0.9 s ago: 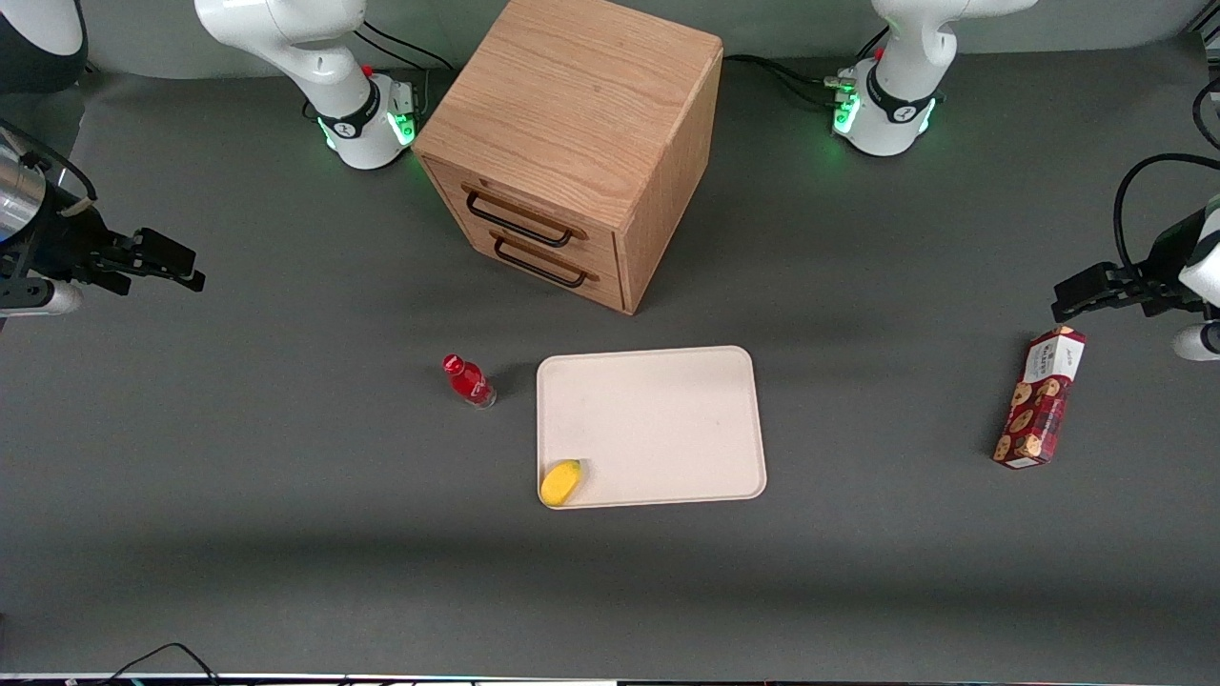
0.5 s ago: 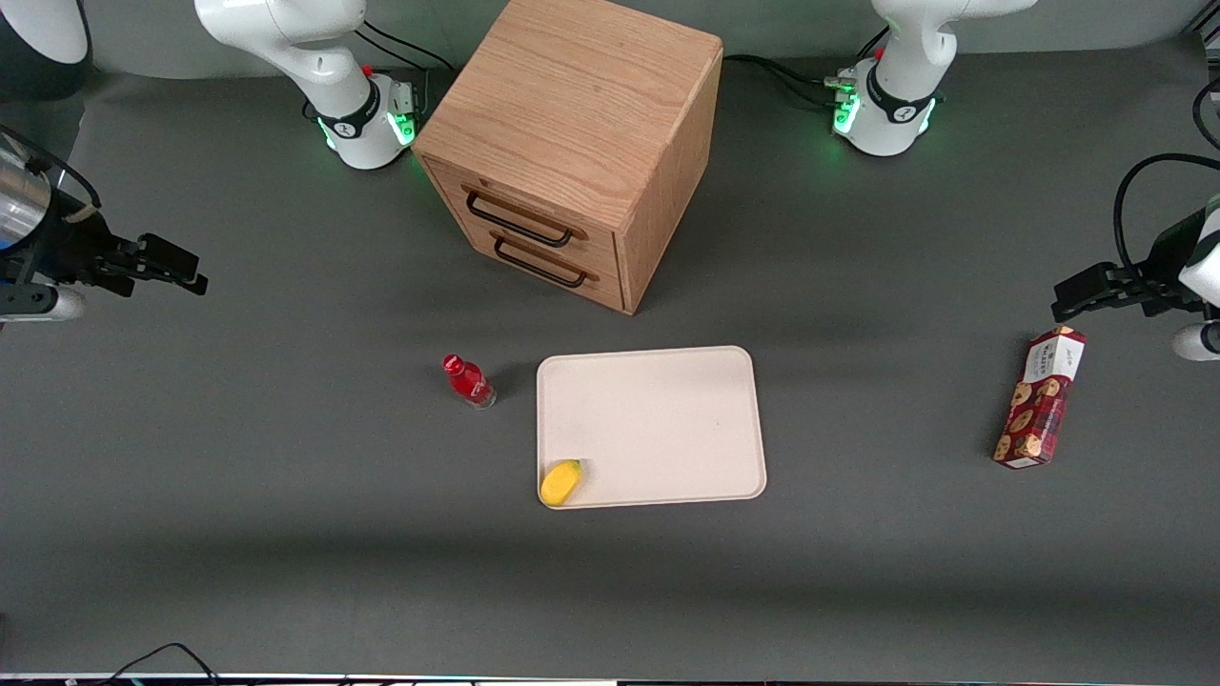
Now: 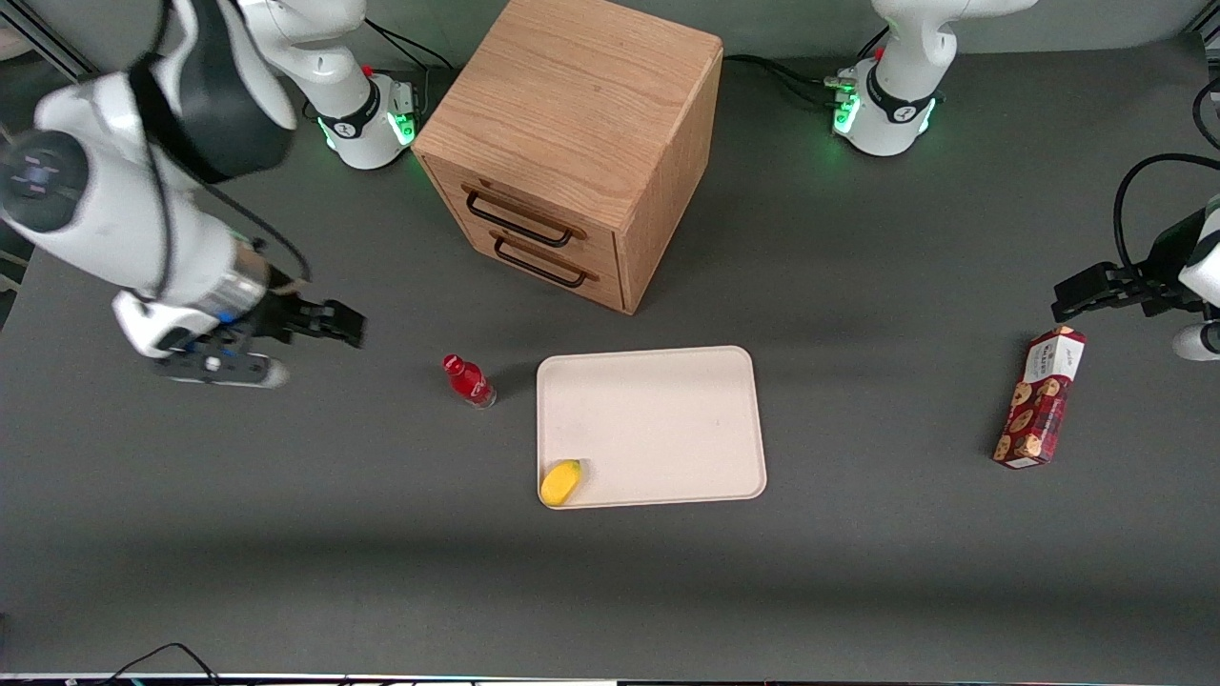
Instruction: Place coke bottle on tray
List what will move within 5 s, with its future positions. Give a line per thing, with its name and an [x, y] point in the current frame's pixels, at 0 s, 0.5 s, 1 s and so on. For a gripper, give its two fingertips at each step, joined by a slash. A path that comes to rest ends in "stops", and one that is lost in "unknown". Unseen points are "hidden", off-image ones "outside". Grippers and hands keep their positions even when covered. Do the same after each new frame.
red coke bottle: [469, 381] [469, 381] [469, 381] [469, 381] [469, 381] [450, 392] [437, 358] [531, 345] [545, 373] [558, 402] [559, 411]
gripper: [292, 337]/[356, 341] [430, 380]/[488, 384] [431, 370]/[487, 372] [434, 372]/[481, 373] [449, 374]/[469, 375] [429, 377]/[450, 379] [405, 337]/[429, 340] [506, 323]/[529, 328] [542, 377]/[563, 381] [545, 393]/[566, 398] [539, 404]/[559, 408]

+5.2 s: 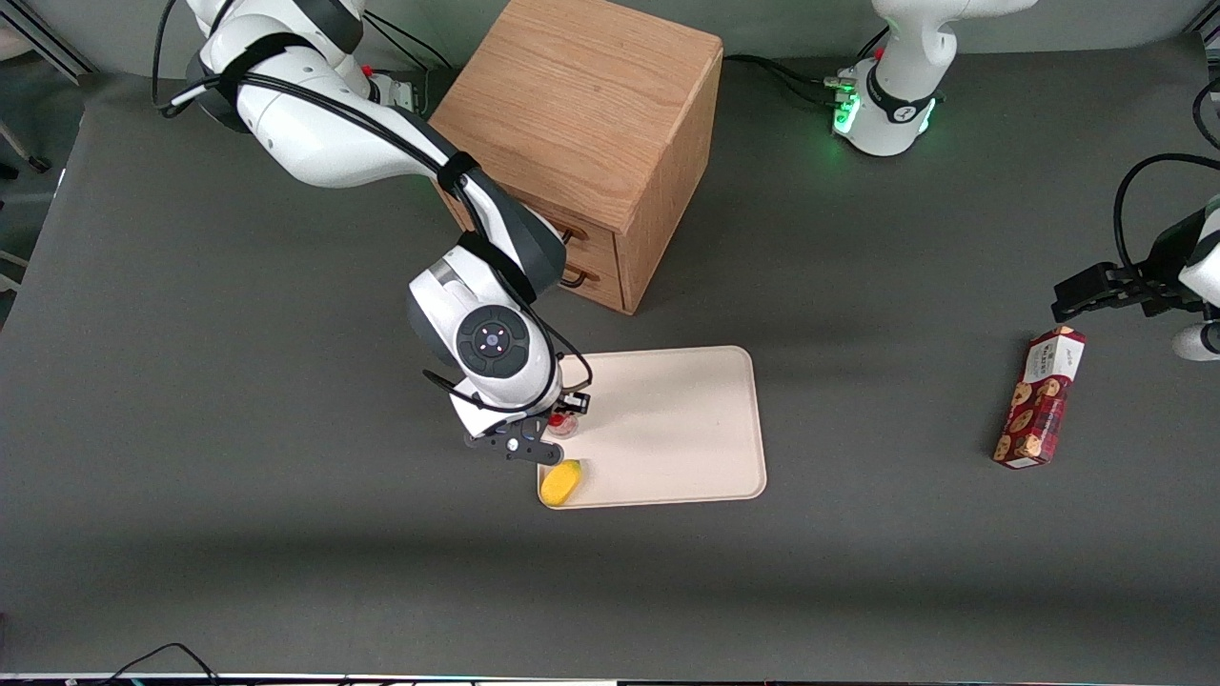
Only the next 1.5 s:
gripper: [536, 404]/[562, 409] [503, 403]/[562, 412] [308, 403]/[376, 401] [162, 346]/[234, 346]

